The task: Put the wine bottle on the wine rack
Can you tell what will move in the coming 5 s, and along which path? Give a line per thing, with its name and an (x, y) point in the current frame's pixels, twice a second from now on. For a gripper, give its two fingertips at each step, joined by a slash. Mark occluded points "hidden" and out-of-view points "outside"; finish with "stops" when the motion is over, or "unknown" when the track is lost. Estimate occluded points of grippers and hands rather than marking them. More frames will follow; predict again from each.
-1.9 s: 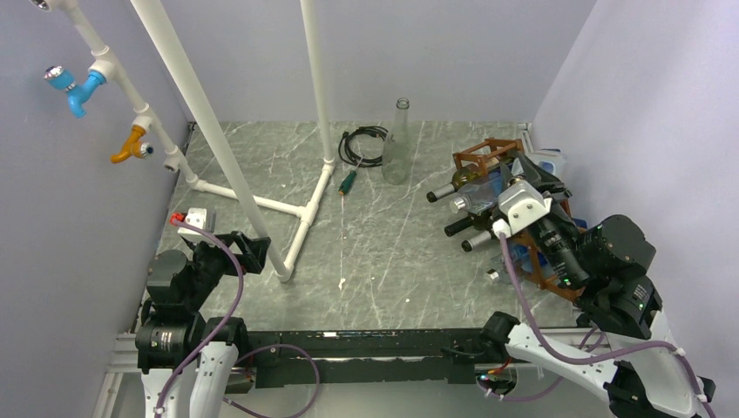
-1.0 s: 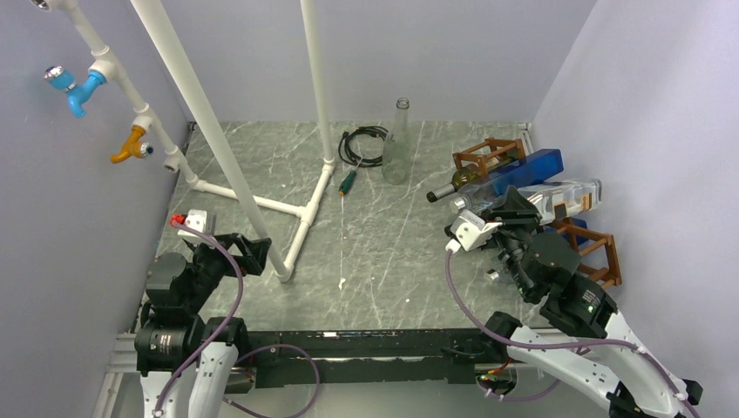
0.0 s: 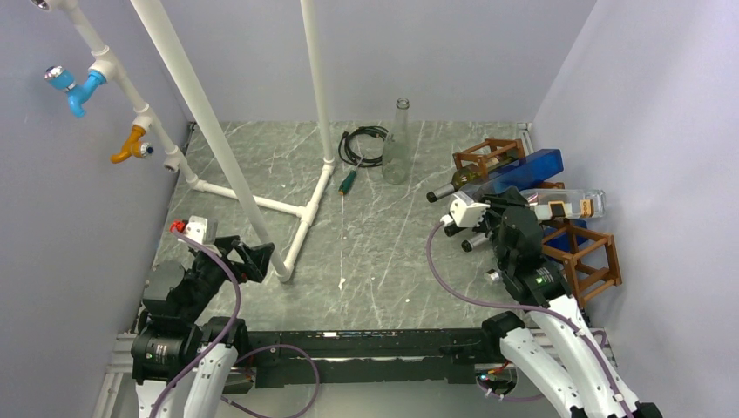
clear square labelled bottle: (557, 206) (558, 215) (560, 221) (563, 223) (566, 223) (566, 223) (566, 223) (566, 223) (566, 223) (566, 221) (558, 214)
dark wine bottle with silver neck: (506, 227) (506, 227) (506, 227) (506, 227) (506, 227) (506, 227) (506, 227) (506, 227) (506, 227) (505, 225) (498, 214)
robot's right gripper: (505, 196)/(510, 187) (506, 209)/(510, 201) (500, 232)/(511, 209) (500, 243)/(519, 212) (487, 238)/(519, 207) (491, 181)/(536, 178) (519, 196)/(537, 196) (517, 207)/(537, 206) (514, 206)/(530, 206) (516, 206)/(527, 207) (510, 194)/(521, 195)

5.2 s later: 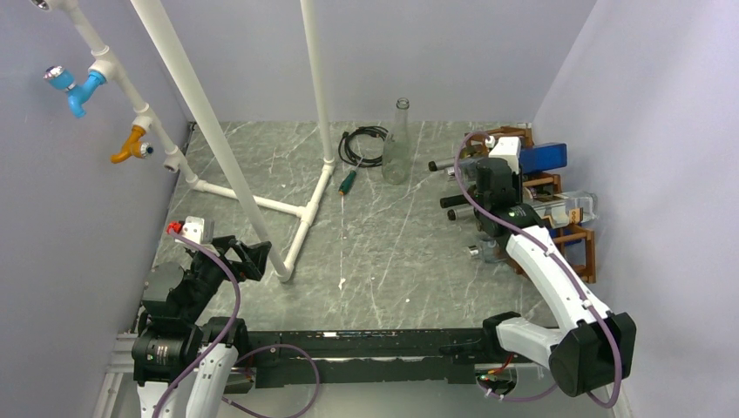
clear empty wine bottle: (396, 150) (396, 150) (396, 150) (396, 150) (396, 150) (396, 150) (395, 151) (393, 177) (403, 231) (434, 250) (448, 243)
brown wooden wine rack: (527, 203) (523, 196) (519, 191) stops
tall blue square bottle: (514, 163) (507, 155) (500, 149) stops
clear square labelled bottle: (552, 210) (547, 202) (541, 193) stops
olive green wine bottle: (478, 155) (474, 149) (471, 143) stops
dark green wine bottle: (487, 194) (483, 188) (479, 181) stops
dark wine bottle with silver neck: (494, 207) (490, 199) (486, 191) stops
blue lettered bottle with silver cap: (528, 240) (524, 234) (519, 226) stops
robot's right gripper: (506, 188)/(516, 189) (501, 180)/(511, 180) (491, 173)/(507, 172) (463, 150)/(489, 148) (427, 129)/(458, 127) (398, 116)/(431, 116) (385, 118)/(411, 118) (374, 148)/(390, 143) (368, 230)/(375, 212) (408, 254)/(410, 232) (423, 253)/(425, 232)

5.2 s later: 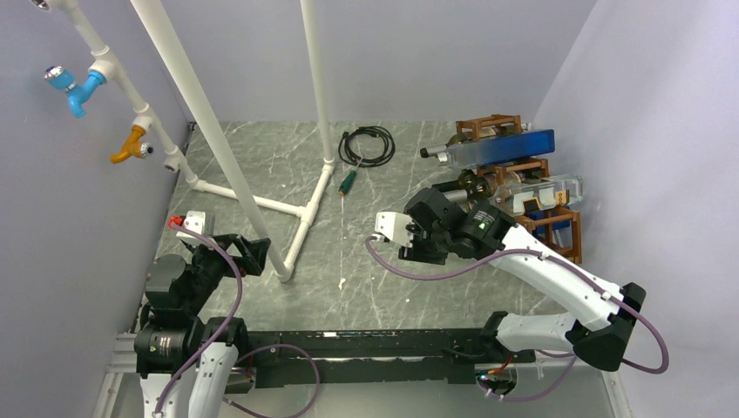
clear empty wine bottle: (453, 240) (468, 240) (474, 241) (478, 242) (482, 245) (489, 248) (497, 249) (506, 248) stops
robot's left gripper: (234, 235)/(268, 239) (234, 235)/(268, 239) (234, 235)/(268, 240) (234, 235)/(268, 240) (234, 235)/(268, 240) (234, 236)/(268, 240) (234, 236)/(268, 241) (234, 236)/(269, 241) (234, 236)/(269, 241) (236, 236)/(270, 241) (259, 239)/(287, 255)
robot's right gripper: (427, 251)/(429, 231) (435, 248)/(437, 229) (437, 254)/(436, 234) (438, 256)/(434, 237) (447, 264)/(442, 246) (460, 269)/(454, 252) (466, 267)/(460, 250) (479, 266)/(473, 250) (480, 261)/(476, 246) (479, 262)/(476, 241) (480, 271)/(477, 238)

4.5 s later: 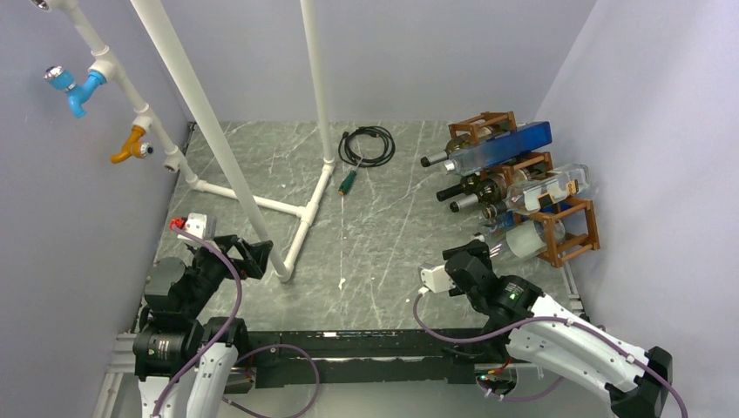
robot's left gripper: (236, 236)/(270, 241) (260, 239)/(287, 255) (281, 242)/(300, 269) (306, 242)/(318, 267) (382, 256)/(404, 280) (425, 254)/(447, 275) (438, 258)/(458, 276) (448, 263)/(466, 277) (452, 275)/(469, 288) (464, 279)/(471, 284) (463, 278)/(471, 284)
robot's right gripper: (479, 263)/(476, 241) (480, 270)/(477, 238) (474, 278)/(474, 242) (473, 264)/(495, 229) (477, 214)/(520, 202) (514, 204)/(556, 214) (539, 205)/(565, 222) (551, 213)/(560, 219) (549, 212)/(558, 218) stops

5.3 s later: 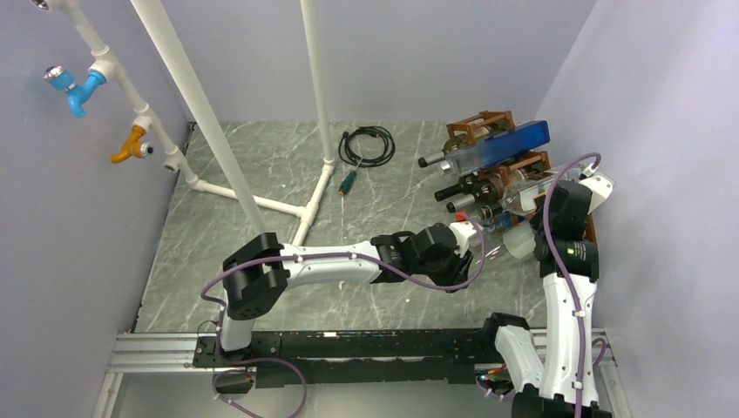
clear empty wine bottle: (506, 245) (488, 239) (478, 237) (473, 238) (473, 238) (474, 237) stops
brown wooden wine rack: (521, 186) (505, 181) (497, 179) stops
tall blue square bottle: (498, 148) (481, 141) (475, 139) stops
clear square labelled bottle: (543, 189) (525, 183) (516, 182) stops
olive green wine bottle: (465, 142) (452, 136) stops
dark green wine bottle: (478, 180) (465, 174) (460, 172) stops
dark wine bottle with silver neck: (491, 189) (476, 183) (470, 181) stops
blue lettered bottle with silver cap: (523, 215) (506, 209) (497, 207) stops
robot's left gripper: (458, 274)/(467, 282) (440, 262)/(448, 270) (432, 260)/(440, 267) (429, 259)/(436, 266) (429, 259)/(437, 266) (432, 259)/(439, 265) (434, 256)/(441, 263) (441, 263)/(448, 268) (438, 252)/(446, 259) (438, 249)/(444, 259) (452, 264)/(458, 265)
robot's right gripper: (543, 214)/(549, 218) (522, 205)/(528, 209) (507, 204)/(521, 210) (500, 214)/(518, 221) (495, 227)/(506, 232) (506, 223)/(524, 231) (508, 220)/(519, 224) stops

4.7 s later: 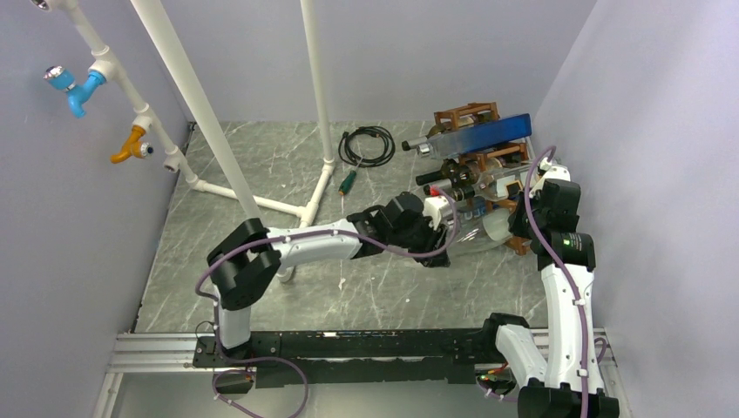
clear empty wine bottle: (476, 233) (479, 233) (482, 231) (482, 231) (485, 229) (485, 230) (490, 228) (491, 227) (483, 227) stops
robot's left gripper: (444, 258)/(450, 265) (451, 258)/(459, 263) (453, 245)/(460, 255) (462, 257)/(469, 260) (457, 243)/(464, 252) (467, 251)/(474, 255) (465, 240)/(471, 247) (467, 240)/(473, 248) (448, 243)/(466, 259) (434, 243)/(454, 261) (427, 244)/(448, 261)
robot's right gripper: (510, 219)/(514, 220) (512, 218)/(516, 219) (510, 219)/(514, 219) (511, 218)/(515, 219) (506, 219)/(509, 220) (510, 218)/(514, 219) (505, 220)/(509, 220) (504, 220)/(508, 221) (490, 223)/(496, 225) (481, 221)/(503, 227) (484, 221)/(510, 227)

